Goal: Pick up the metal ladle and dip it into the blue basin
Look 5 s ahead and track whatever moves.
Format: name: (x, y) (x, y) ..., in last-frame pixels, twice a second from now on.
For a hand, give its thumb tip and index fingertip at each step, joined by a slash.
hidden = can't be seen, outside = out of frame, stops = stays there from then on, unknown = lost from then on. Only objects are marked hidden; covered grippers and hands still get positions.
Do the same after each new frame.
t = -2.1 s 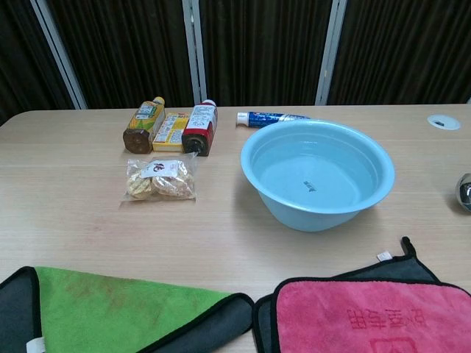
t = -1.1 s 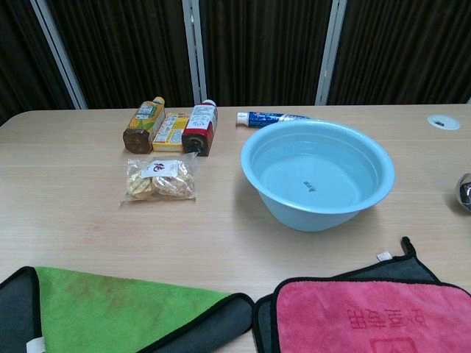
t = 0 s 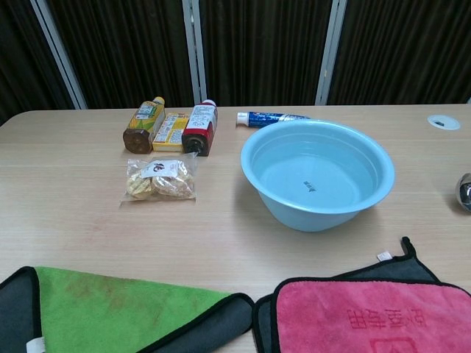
metal ladle: (464, 193) (464, 193) (464, 193) (464, 193) (464, 193) (465, 193) (465, 193) (465, 193) (465, 194) (464, 199) (465, 210)

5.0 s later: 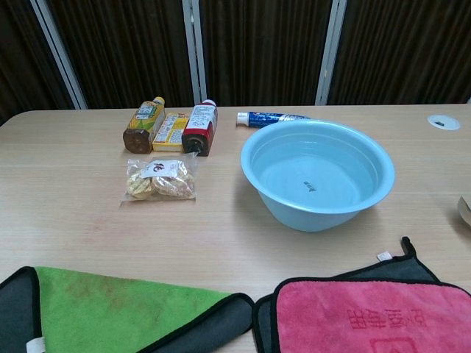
metal ladle: (465, 210) (463, 202) (463, 203) (464, 202) (464, 196) hidden hidden (458, 149) (435, 182) (413, 170) (394, 162)

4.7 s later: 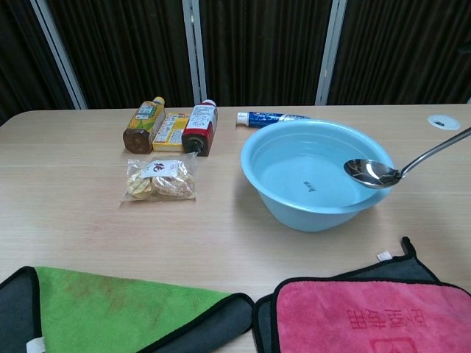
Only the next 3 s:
metal ladle: (403, 165) (388, 160) (373, 171) (360, 181) (351, 182) (347, 173) (349, 161)
five-fingered robot hand: outside (431, 137)/(427, 129) (416, 151)/(412, 143) (401, 168)/(397, 160) (392, 172)/(389, 164) (390, 164)/(386, 156) (393, 152)/(389, 143)

